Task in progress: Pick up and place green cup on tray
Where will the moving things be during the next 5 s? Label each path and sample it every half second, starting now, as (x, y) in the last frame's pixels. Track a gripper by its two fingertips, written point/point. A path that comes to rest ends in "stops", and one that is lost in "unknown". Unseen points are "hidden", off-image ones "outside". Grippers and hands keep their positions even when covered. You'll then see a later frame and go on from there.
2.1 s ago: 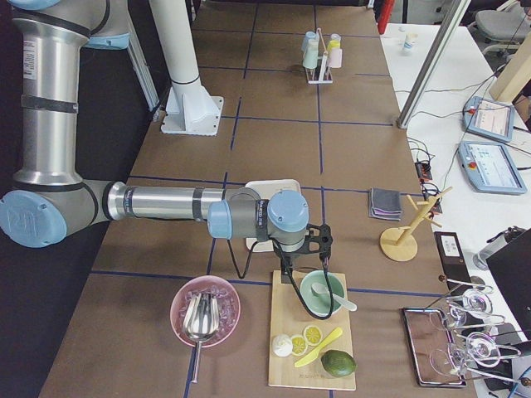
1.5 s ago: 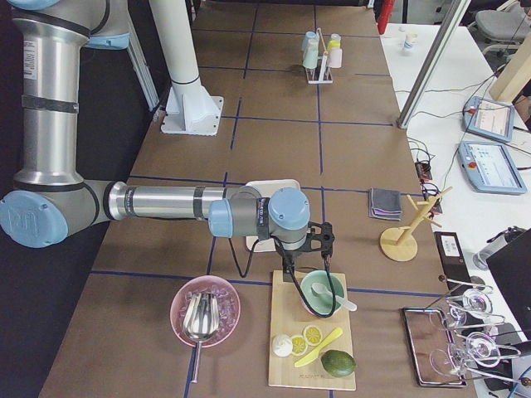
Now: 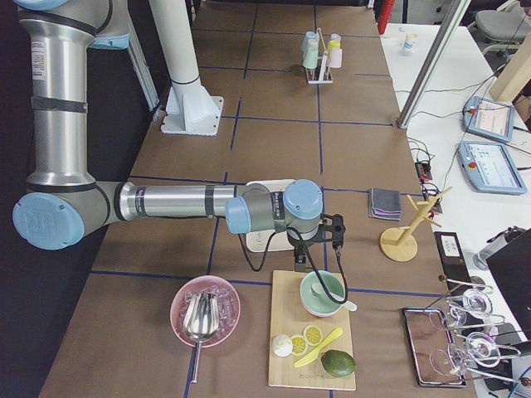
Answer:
cream rectangular tray: (275, 215) (275, 215) (275, 215) (275, 215) (275, 215) (275, 215) (275, 215) (281, 204) (288, 192) (298, 169) (300, 147)
robot's right gripper: (302, 237)/(301, 265) (297, 230)/(294, 256) (283, 234)/(282, 259) (278, 235)/(277, 258) (275, 238)/(274, 259) (274, 242)/(273, 260) (274, 246)/(273, 258) (275, 248)/(275, 250) (283, 225)/(283, 226) (293, 201)/(293, 203) (299, 161)/(299, 162)

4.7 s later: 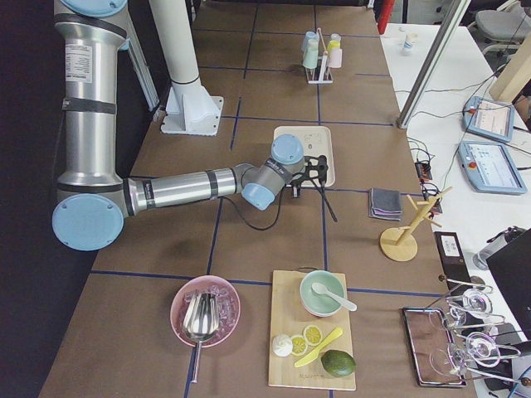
cream rectangular tray: (304, 157) (297, 139) (290, 122) (286, 114) (285, 115) stops
robot's right gripper: (299, 185)/(298, 186) (294, 146)/(294, 147) (281, 133)/(281, 134) (278, 135)/(278, 136) (279, 132)/(278, 136) (285, 124)/(283, 141) (304, 127)/(301, 146) (314, 143)/(315, 161) (319, 179)/(325, 199) (313, 210)/(322, 234) (310, 216)/(318, 240)

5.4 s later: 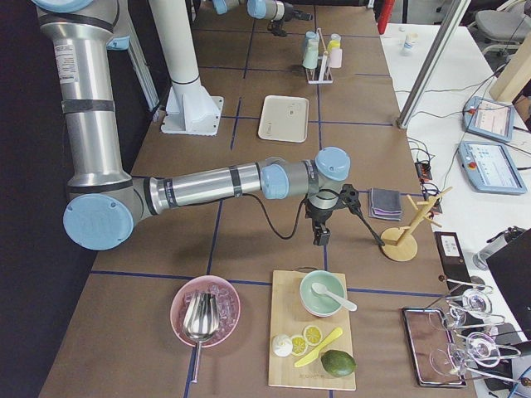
green cup: (310, 59) (310, 59) (310, 59) (310, 59) (310, 59) (310, 59) (310, 59) (313, 53) (317, 47) (317, 38) (315, 29)
robot's left gripper: (312, 18)/(299, 14) (308, 38)/(297, 31) (308, 51)/(297, 43) (310, 58)/(299, 50) (316, 61)/(304, 53) (318, 62)/(307, 54) (318, 61)/(309, 54) (321, 56)/(313, 51) (324, 49)/(315, 45) (324, 43)/(315, 39) (323, 30)/(314, 26)

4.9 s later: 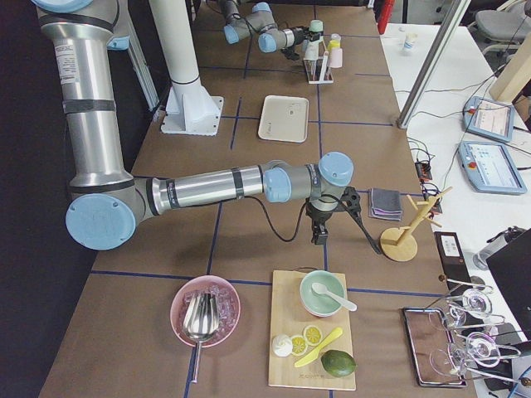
green cup: (315, 30) (315, 25) (315, 21) (308, 35) (300, 55) (293, 73) (289, 84) (287, 89) (288, 94) (289, 98) (290, 104)
robot's left gripper: (322, 34)/(314, 30) (326, 15)/(317, 14) (322, 12)/(313, 20) (313, 32)/(303, 42) (304, 61)/(294, 70) (296, 76)/(287, 84) (294, 89)/(285, 94) (293, 94)/(284, 99) (292, 99)/(283, 104) (293, 101)/(284, 106) (295, 103)/(285, 109)

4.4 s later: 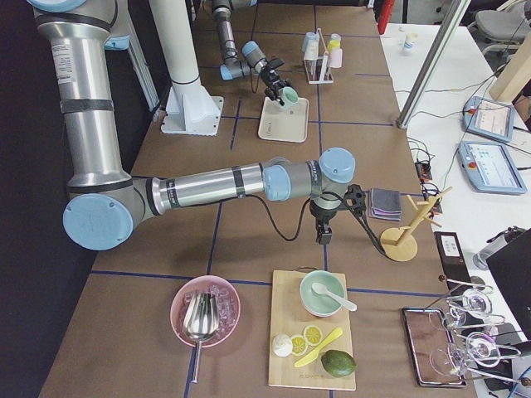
green cup: (289, 98) (290, 103) (291, 108) stops
robot's left gripper: (293, 101)/(284, 106) (294, 103)/(285, 108) (295, 104)/(284, 110) (295, 103)/(282, 111) (297, 100)/(284, 108) (302, 90)/(289, 99) (315, 72)/(303, 81) (331, 33)/(321, 41) outside outside outside/(301, 3)

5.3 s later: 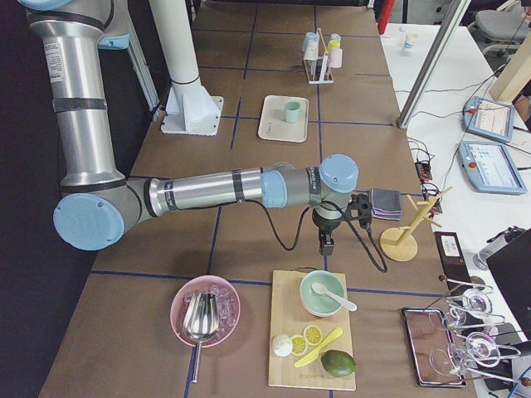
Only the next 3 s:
robot's right gripper: (320, 224)/(323, 251) (320, 225)/(323, 253) (319, 238)/(320, 267) (310, 251)/(308, 281) (303, 258)/(300, 288) stops

